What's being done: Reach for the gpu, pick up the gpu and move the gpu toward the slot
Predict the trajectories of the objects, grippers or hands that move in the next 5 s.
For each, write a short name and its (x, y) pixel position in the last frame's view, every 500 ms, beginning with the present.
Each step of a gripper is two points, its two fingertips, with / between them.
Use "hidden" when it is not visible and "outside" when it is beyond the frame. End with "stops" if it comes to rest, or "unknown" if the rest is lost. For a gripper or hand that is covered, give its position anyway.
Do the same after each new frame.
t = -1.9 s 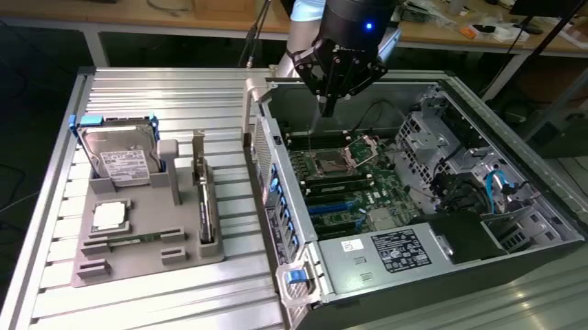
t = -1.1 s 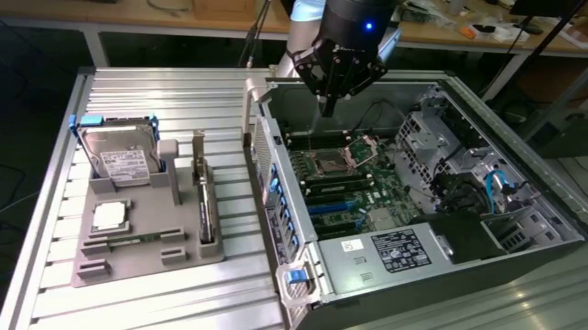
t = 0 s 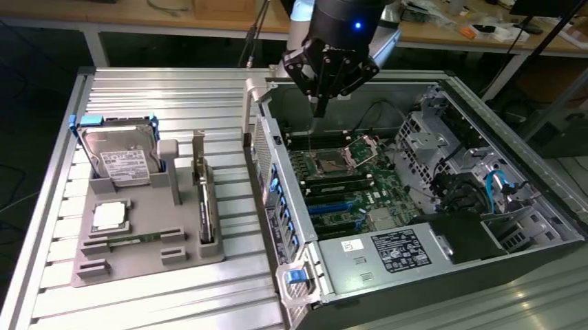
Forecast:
gripper: (317, 113)/(317, 113) (311, 113)/(310, 113) (306, 113)/(306, 113) (301, 114)/(301, 114) (297, 114)/(297, 114) (291, 115)/(291, 115) (281, 115)/(281, 115) (262, 117)/(262, 117) (246, 118)/(245, 118) (235, 119)/(234, 119) (222, 120)/(221, 120)

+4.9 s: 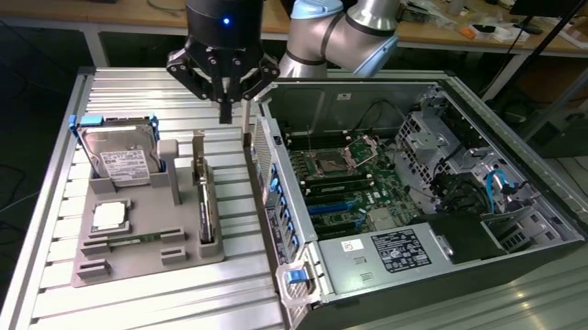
gripper: (224, 120)/(223, 120) (215, 120)/(214, 120) (206, 121)/(205, 121) (195, 122)/(195, 122) (186, 122)/(185, 122) (187, 122)/(183, 122) (195, 122)/(175, 122) (207, 120)/(162, 121) (209, 125)/(161, 125) (209, 129)/(161, 131) (209, 133)/(163, 137)

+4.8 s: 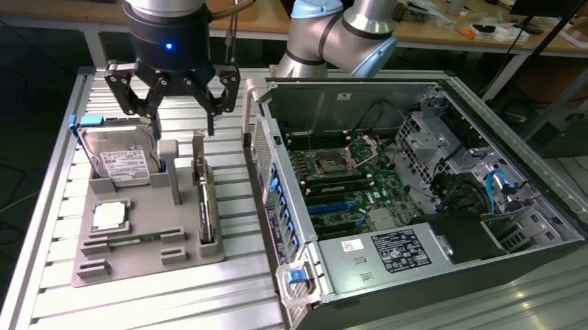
gripper: (209, 132)/(162, 134) (209, 135)/(163, 141) (209, 139)/(164, 146) (209, 143)/(165, 151) (210, 148)/(166, 156) (210, 154)/(167, 162) (212, 158)/(170, 166) (215, 162)/(173, 169) (215, 167)/(174, 173) (216, 172)/(175, 177) (217, 176)/(176, 181)

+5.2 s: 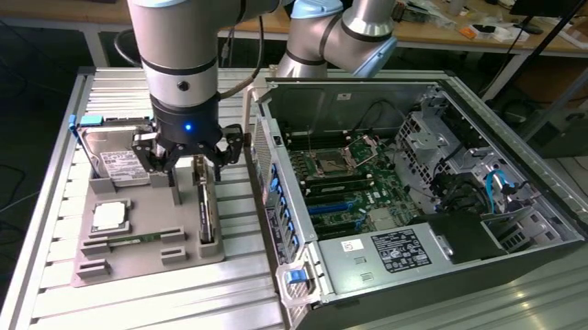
gripper: (217, 178)/(177, 183) (218, 185)/(178, 191) (220, 190)/(180, 195) (221, 194)/(182, 199) (221, 198)/(182, 203) (221, 198)/(182, 203) (221, 198)/(183, 203) (214, 200)/(191, 203) (208, 201)/(197, 203) stops

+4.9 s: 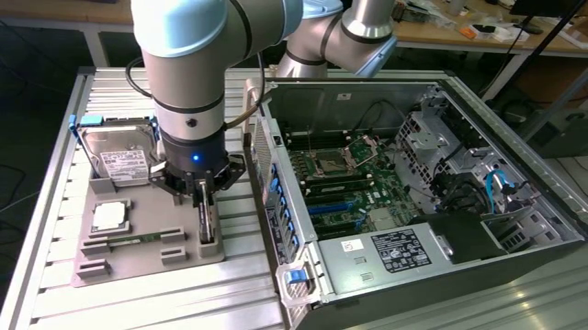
slim graphics card with metal bracket: (204, 202) (203, 199) (202, 194) (201, 189) (200, 184) (200, 178) (199, 173) (198, 167) (197, 161) (197, 154) (196, 148)
gripper: (209, 201)/(198, 203) (208, 198)/(198, 199) (208, 193)/(197, 194) (208, 187)/(196, 189) (207, 182)/(195, 183) (207, 176)/(195, 178) (206, 172)/(194, 173) (206, 164)/(193, 166) (205, 155)/(192, 156) (204, 147)/(191, 148) (204, 139)/(190, 140)

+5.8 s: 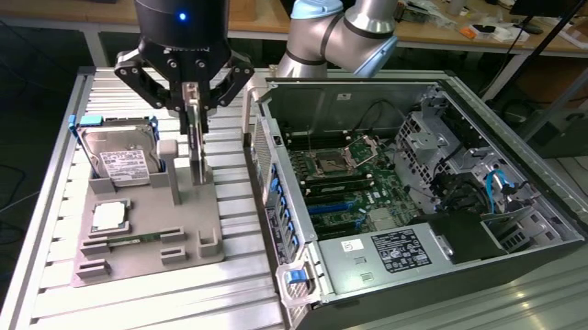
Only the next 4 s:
slim graphics card with metal bracket: (196, 138) (195, 132) (194, 125) (194, 119) (202, 119) (210, 120) (219, 120) (229, 120) (248, 120)
gripper: (203, 129)/(189, 130) (202, 123)/(188, 124) (202, 116)/(187, 117) (201, 110)/(186, 111) (205, 111)/(190, 111) (211, 111)/(196, 112) (217, 112)/(202, 113) (234, 112)/(220, 113) (253, 113)/(238, 113)

